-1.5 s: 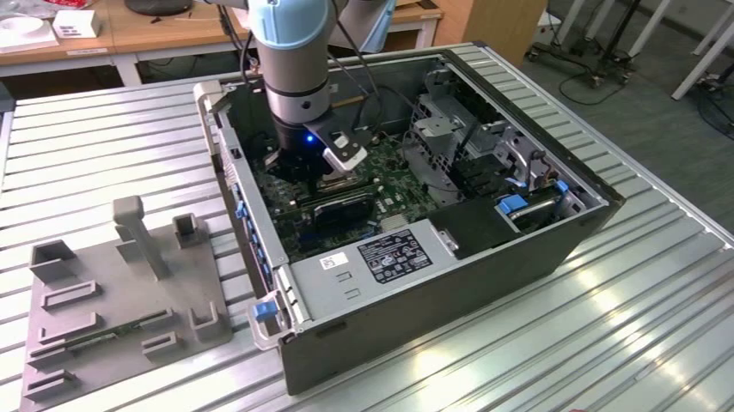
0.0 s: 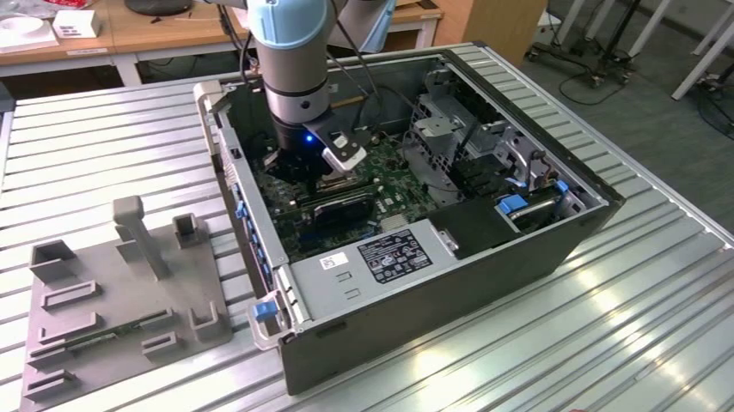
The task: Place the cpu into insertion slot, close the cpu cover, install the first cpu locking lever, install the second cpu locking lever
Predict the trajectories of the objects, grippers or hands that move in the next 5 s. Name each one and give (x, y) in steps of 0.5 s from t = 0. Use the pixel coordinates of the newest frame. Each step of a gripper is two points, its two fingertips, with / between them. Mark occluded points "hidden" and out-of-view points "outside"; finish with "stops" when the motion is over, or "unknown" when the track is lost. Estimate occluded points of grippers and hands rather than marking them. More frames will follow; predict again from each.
gripper: (314, 193)/(314, 193) (314, 192)/(314, 192) (314, 188)/(314, 188) (314, 184)/(313, 184) (314, 181)/(313, 181) (314, 179)/(313, 179) (314, 179)/(313, 179) (317, 178)/(317, 178) (324, 176)/(324, 176) (331, 174)/(331, 174) (336, 173)/(335, 173)

